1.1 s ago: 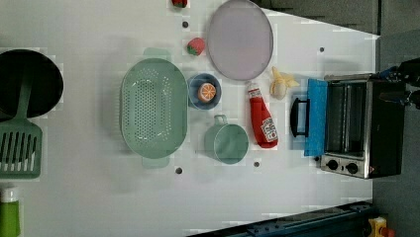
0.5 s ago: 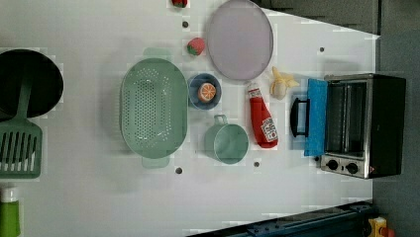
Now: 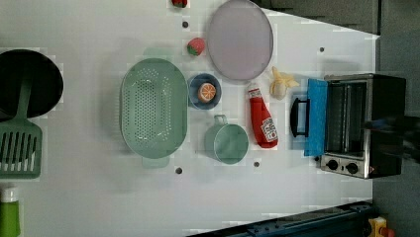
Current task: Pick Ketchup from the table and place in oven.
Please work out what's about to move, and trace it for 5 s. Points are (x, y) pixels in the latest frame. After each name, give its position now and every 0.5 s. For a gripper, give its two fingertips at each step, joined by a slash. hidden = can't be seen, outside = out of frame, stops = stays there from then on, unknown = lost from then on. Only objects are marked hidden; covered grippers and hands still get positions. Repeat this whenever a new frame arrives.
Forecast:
red ketchup bottle: (262, 118) (262, 119) (261, 119) (260, 120) (257, 117) (265, 116) (287, 115) (333, 111) (341, 113) (339, 118) (339, 120)
robot gripper: (366, 125)/(379, 148) (289, 143)/(306, 146) (272, 140)/(290, 142) (255, 137)/(274, 137) (248, 131)/(264, 132) (256, 129)/(271, 130) (277, 129)/(291, 129) (323, 125)/(336, 126) (330, 125)/(344, 125) (327, 125)/(342, 126) (325, 124)/(342, 125)

